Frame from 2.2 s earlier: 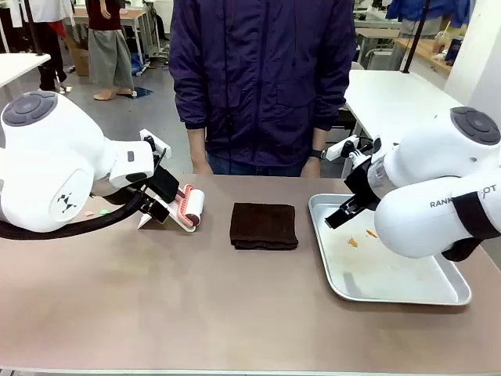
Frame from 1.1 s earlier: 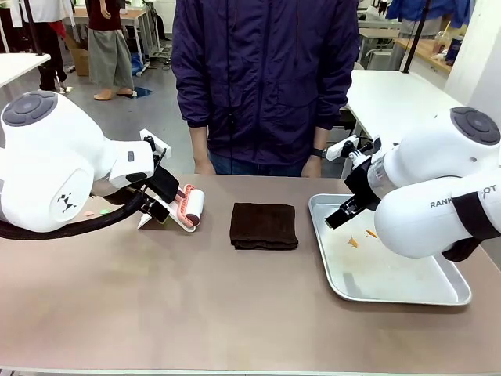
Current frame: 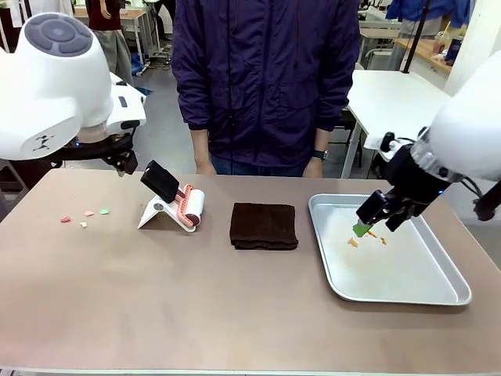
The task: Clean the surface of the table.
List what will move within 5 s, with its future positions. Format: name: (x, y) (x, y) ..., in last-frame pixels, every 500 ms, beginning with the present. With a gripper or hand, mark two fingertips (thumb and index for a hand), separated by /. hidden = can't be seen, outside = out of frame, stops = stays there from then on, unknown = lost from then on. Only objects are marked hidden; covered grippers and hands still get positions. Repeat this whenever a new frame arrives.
robot's left gripper: (121, 172)/(83, 153) (122, 177)/(87, 157) (134, 182)/(102, 164) (115, 181)/(94, 182) (45, 178)/(17, 204) (46, 176)/(17, 204) (44, 177)/(15, 205) (44, 175)/(16, 203) (3, 117)/(5, 163) outside outside/(0, 167)
robot's right gripper: (390, 229)/(359, 231) (378, 233)/(347, 239) (378, 232)/(348, 238) (385, 224)/(365, 208) (431, 228)/(417, 188) (450, 215)/(442, 171) (443, 218)/(434, 175) (446, 218)/(436, 174) outside outside outside

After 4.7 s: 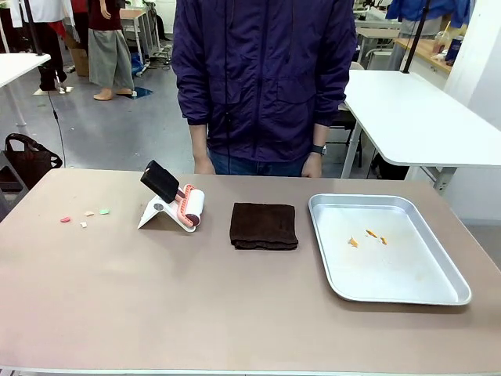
robot's left gripper: outside (17, 112)/(21, 156) (98, 112)/(82, 145) (136, 139)/(110, 159) (147, 154)/(121, 171) (148, 152)/(122, 169) (152, 157)/(126, 175) (163, 171)/(137, 188) (167, 173)/(141, 190) (168, 172)/(142, 190) (166, 181)/(155, 189)
robot's right gripper: outside (479, 173)/(490, 118) (376, 165)/(359, 123) (316, 187)/(284, 161) (299, 208)/(269, 183) (300, 208)/(269, 184) (297, 229)/(263, 214) (287, 230)/(254, 220) (298, 227)/(265, 220) (297, 227)/(265, 220) (290, 228)/(271, 223)

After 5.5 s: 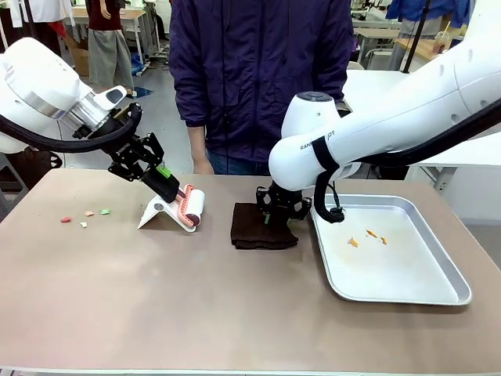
pink lint roller with black handle: (175, 195) (179, 193) (179, 189) (131, 184) (84, 179) (31, 174) (12, 178) (7, 178) stops
dark brown cloth: (264, 226) (264, 226) (265, 227) (301, 225) (337, 223) (385, 219) (436, 209) (444, 209) stops
hand on the right: outside outside outside outside outside (301, 177)/(307, 186) (300, 176)/(306, 185) (299, 176)/(304, 184) (297, 175)/(303, 184) (308, 161)/(313, 169) (328, 154)/(347, 168)
robot's left gripper: (164, 179)/(161, 181) (166, 176)/(161, 180) (166, 172)/(160, 177) (155, 158)/(150, 164) (91, 150)/(91, 158) outside outside stops
robot's right gripper: (282, 224)/(271, 222) (277, 224)/(273, 222) (278, 224)/(275, 223) (280, 207)/(277, 204) (316, 188)/(314, 184) (395, 197)/(396, 193) (455, 190)/(458, 185) stops

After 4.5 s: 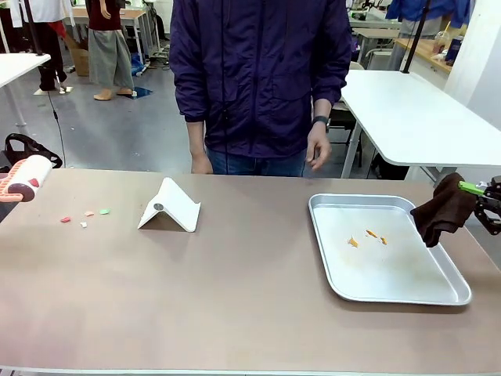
dark brown cloth: (445, 210) (445, 210) (445, 210) (423, 206) (411, 216) (402, 230) (391, 232) (373, 231) (363, 233) (363, 237) (365, 240)
hand on the left: (212, 175)/(205, 184) (211, 175)/(204, 183) (211, 175)/(204, 183) (211, 175)/(204, 183) (209, 175)/(202, 184) (208, 175)/(201, 184) (206, 177)/(199, 185) (196, 182)/(189, 191) (190, 193)/(183, 202) (189, 192)/(182, 200) (190, 186)/(183, 195)
hand on the right: (308, 161)/(313, 169) (328, 154)/(347, 168) (330, 153)/(353, 168) (330, 153)/(353, 168) (329, 153)/(351, 169) (328, 153)/(350, 169) (318, 153)/(334, 170) (303, 169)/(312, 176) (297, 181)/(304, 187) (295, 182)/(301, 188) (293, 179)/(299, 187)
robot's right gripper: (456, 191)/(458, 186) (456, 191)/(458, 186) (456, 191)/(458, 186) (436, 188)/(438, 183) (391, 198)/(390, 194) (408, 218)/(405, 215) (394, 223)/(391, 221) (366, 220)/(363, 218) (350, 228)/(347, 226) (344, 236)/(340, 235) (350, 241)/(347, 241)

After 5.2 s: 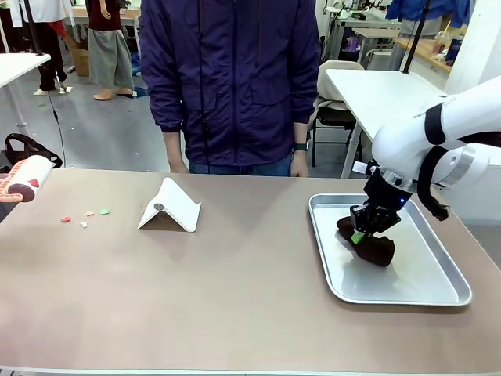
pink lint roller with black handle: (6, 178) (6, 178) (6, 178) (6, 178) (6, 178) (6, 178) (6, 178) (6, 179) (6, 181) (11, 188) (25, 205)
dark brown cloth: (366, 242) (368, 236) (370, 231) (382, 219) (410, 199) stops
hand on the left: (190, 184)/(183, 193) (199, 182)/(192, 191) (208, 180)/(201, 188) (214, 179)/(206, 187) stops
hand on the right: (292, 179)/(298, 186) (297, 178)/(303, 186) (303, 177)/(308, 186) stops
robot's right gripper: (359, 242)/(355, 241) (373, 240)/(369, 239) (375, 233)/(371, 230) (367, 201)/(366, 196) (415, 175)/(417, 170) (419, 182)/(421, 177) stops

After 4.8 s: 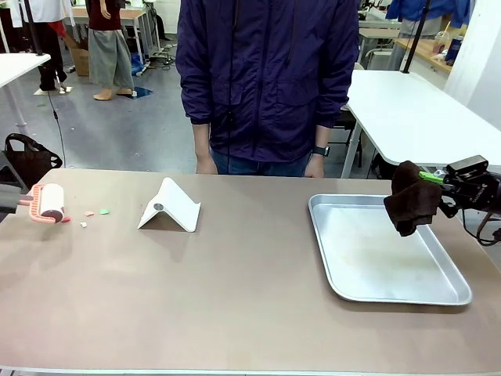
pink lint roller with black handle: (21, 201) (30, 211) (38, 210) (66, 207) (84, 201) (71, 181) (14, 159) (8, 189) (4, 206) (5, 206) (16, 200)
dark brown cloth: (412, 199) (412, 199) (412, 199) (412, 199) (412, 199) (412, 199) (412, 199) (412, 199) (412, 199) (411, 199) (386, 193)
robot's left gripper: outside (1, 204)/outside (11, 205)/(9, 212) (43, 202)/(41, 209) (67, 200)/(64, 207) (44, 172)/(45, 180) outside outside outside outside outside
robot's right gripper: (418, 181)/(420, 176) (418, 181)/(420, 177) (418, 181)/(420, 177) (418, 181)/(420, 177) (418, 181)/(420, 177) (418, 181)/(421, 177) (418, 181)/(420, 177) (418, 182)/(421, 177) (418, 182)/(420, 177) (418, 182)/(420, 177) (399, 173)/(400, 168)

